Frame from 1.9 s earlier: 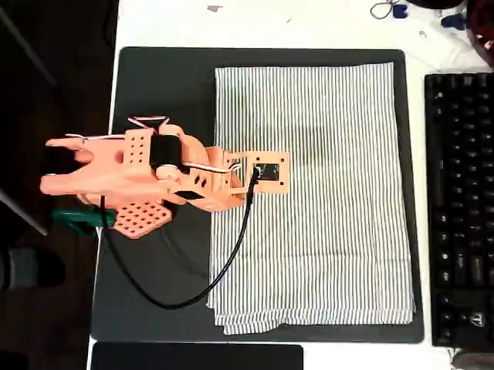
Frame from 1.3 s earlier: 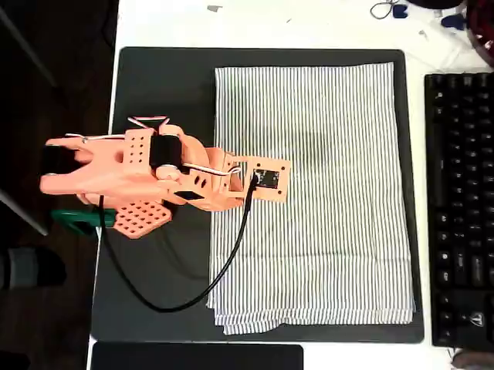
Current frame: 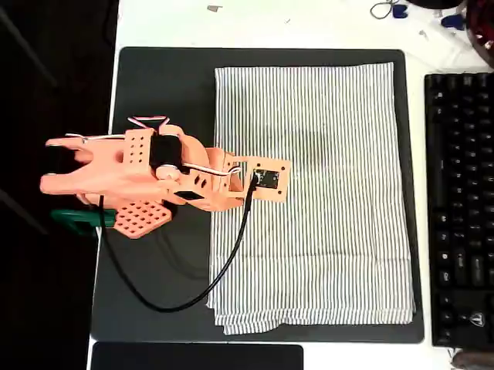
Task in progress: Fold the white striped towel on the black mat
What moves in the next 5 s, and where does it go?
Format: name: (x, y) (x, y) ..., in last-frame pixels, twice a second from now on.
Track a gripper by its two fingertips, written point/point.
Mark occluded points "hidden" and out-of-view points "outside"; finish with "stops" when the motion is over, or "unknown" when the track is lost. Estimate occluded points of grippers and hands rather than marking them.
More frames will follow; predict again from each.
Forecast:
white striped towel: (310, 197) (310, 197) (310, 197) (310, 197) (310, 197) (310, 197) (310, 197) (310, 199) (310, 200) (310, 222) (310, 253)
orange robot gripper: (234, 184)/(235, 177) (234, 183)/(235, 175) (232, 176)/(232, 168) (236, 156)/(236, 148) (258, 117)/(258, 107) (282, 93)/(283, 76) (293, 86)/(294, 69) (295, 83)/(295, 71) (297, 80)/(297, 73) (297, 130)/(297, 124) (296, 230)/(299, 225)

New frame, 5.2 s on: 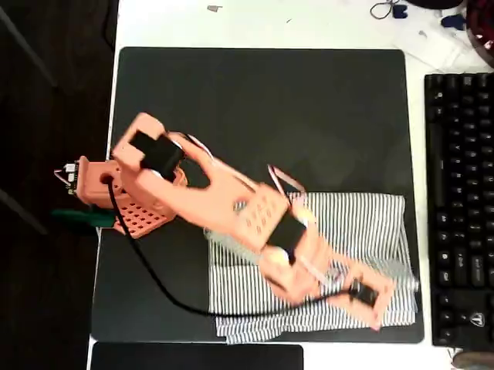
white striped towel: (310, 264) (307, 269) (307, 269) (307, 269) (315, 258) (324, 223) (323, 195) (323, 188) stops
orange robot gripper: (296, 274)/(299, 269) (293, 294)/(298, 285) (297, 227)/(301, 212) (304, 214)/(306, 197) (318, 194)/(318, 188) (332, 158)/(331, 152) (325, 133)/(324, 123) (306, 137)/(305, 121) (255, 168)/(255, 157) (239, 180)/(240, 172) (236, 181)/(236, 174)

